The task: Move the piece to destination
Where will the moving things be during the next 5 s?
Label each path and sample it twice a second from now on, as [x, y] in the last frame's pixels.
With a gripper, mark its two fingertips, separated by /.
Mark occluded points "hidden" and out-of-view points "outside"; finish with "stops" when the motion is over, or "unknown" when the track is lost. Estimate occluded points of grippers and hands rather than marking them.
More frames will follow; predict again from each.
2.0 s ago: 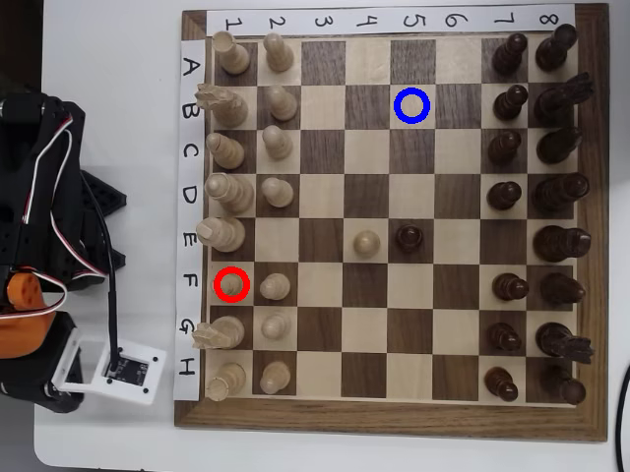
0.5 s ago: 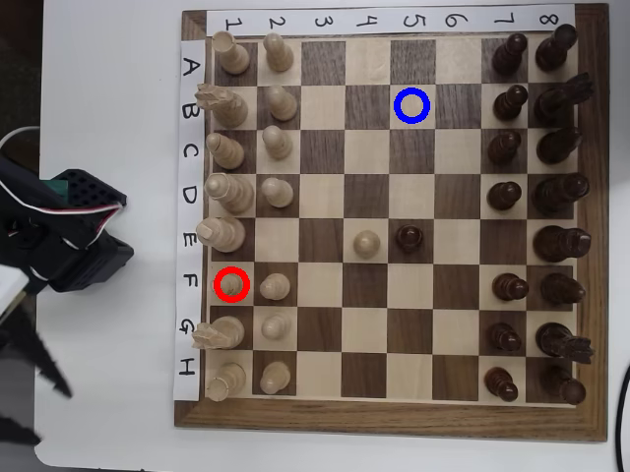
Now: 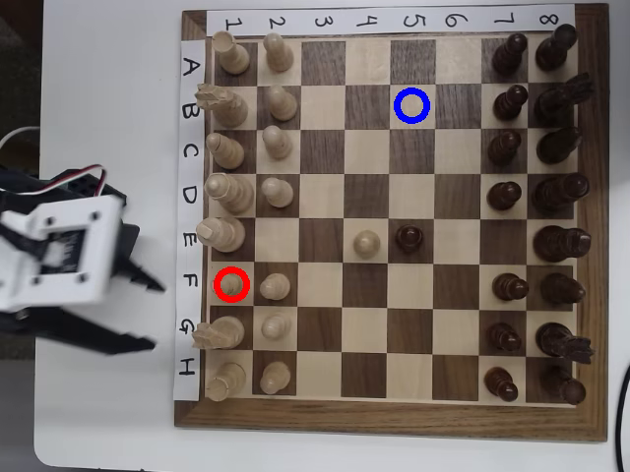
gripper: [179, 299]/[170, 333] [199, 290]/[189, 322] [198, 289]/[187, 321] [200, 272]/[192, 299] [194, 260]/[186, 292] [213, 262]/[207, 290] [222, 261]/[216, 288] [221, 271]/[215, 295] [229, 277]/[223, 300] stops

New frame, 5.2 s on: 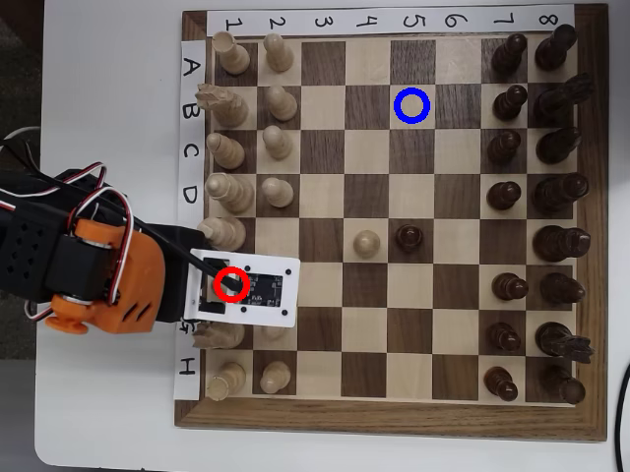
white chess bishop: [228, 284] [228, 284] [228, 284] [228, 284] [228, 284] [228, 284] hidden hidden hidden hidden [262, 195]
gripper: [230, 277]/[225, 299] [228, 272]/[223, 294] [232, 276]/[228, 295] [232, 280]/[229, 295] [233, 282]/[230, 295] [232, 286]/[228, 299] [224, 289]/[221, 302] [214, 283]/[211, 297] [208, 273]/[205, 287] [218, 241]/[217, 257] [243, 175]/[246, 191]

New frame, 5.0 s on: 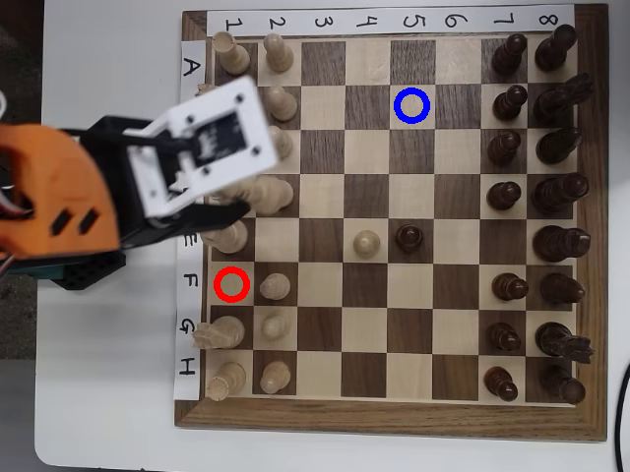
white chess bishop: [262, 195] [305, 157] [355, 128] [371, 116] [387, 104] [403, 92] [408, 95] [412, 101] [413, 99] stops
gripper: [243, 175]/[246, 191] [299, 135]/[303, 150] [354, 105]/[358, 119] [394, 73]/[398, 87] [406, 77]/[410, 90] [407, 71]/[412, 84] [417, 69]/[421, 81] [423, 84]/[427, 97] [420, 76]/[425, 89] [423, 76]/[427, 88] [417, 80]/[421, 92]

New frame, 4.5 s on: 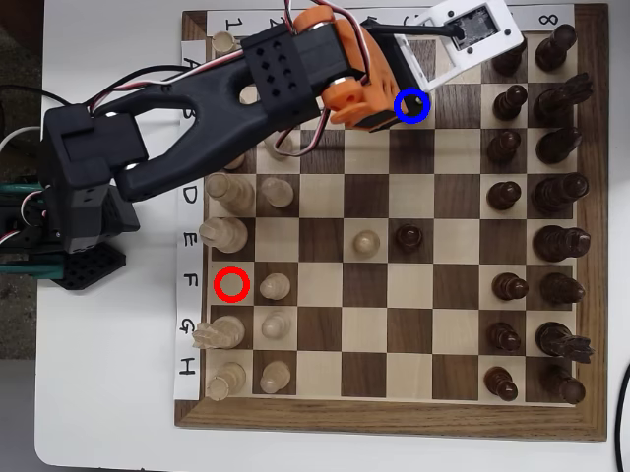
gripper: [423, 76]/[427, 88] [417, 80]/[421, 92] [410, 86]/[420, 114] [382, 89]/[388, 107] [293, 174]/[293, 174] [105, 385]/[105, 385] [3, 449]/[3, 449] outside [38, 427]/[38, 427] [58, 416]/[58, 416] [63, 407]/[63, 407]

